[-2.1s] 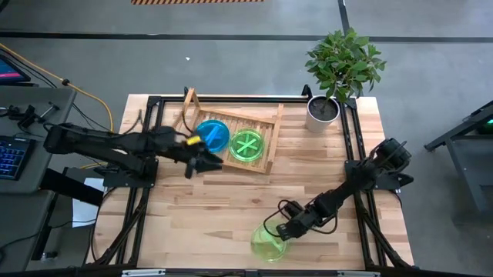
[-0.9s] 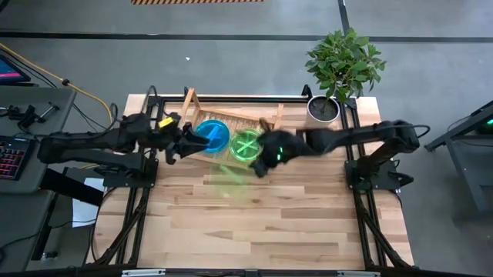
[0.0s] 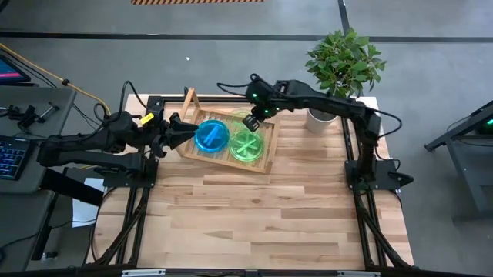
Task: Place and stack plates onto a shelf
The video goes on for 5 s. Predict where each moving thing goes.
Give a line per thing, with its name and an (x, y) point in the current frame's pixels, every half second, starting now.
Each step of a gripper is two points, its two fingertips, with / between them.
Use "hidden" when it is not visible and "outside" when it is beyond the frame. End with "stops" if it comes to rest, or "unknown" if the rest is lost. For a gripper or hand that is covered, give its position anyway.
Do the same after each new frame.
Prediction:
translucent green plate: (244, 129) (246, 141) (246, 144) (246, 145) (246, 145) (246, 145) (247, 145) (248, 145) (254, 145) stops
robot's right gripper: (254, 116)/(254, 116) (252, 120)/(252, 120) (253, 124)/(253, 124) (251, 126)/(251, 126) (249, 128)/(254, 123) (249, 137)/(252, 131) (260, 150)/(260, 150) (270, 161)/(270, 161) (279, 154)/(279, 154) (288, 144)/(288, 144) (298, 150)/(298, 150)

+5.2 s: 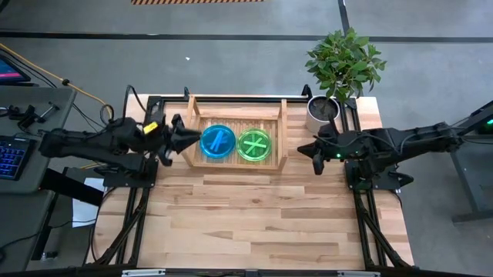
robot's left gripper: (201, 131)/(200, 135) (196, 145)/(196, 145) (185, 147)/(185, 147) (194, 154)/(194, 154) stops
robot's right gripper: (298, 149)/(298, 149) (296, 148)/(296, 148) (296, 149)/(296, 149) (297, 155)/(297, 155) (313, 169)/(313, 169) (319, 172)/(319, 172) (315, 168)/(315, 168) (307, 164)/(307, 164) (305, 166)/(305, 166) stops

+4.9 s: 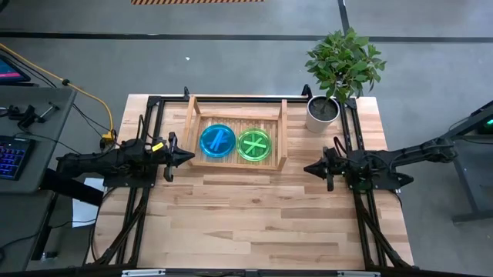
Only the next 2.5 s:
robot's right gripper: (304, 170)/(304, 169) (310, 162)/(310, 162) stops

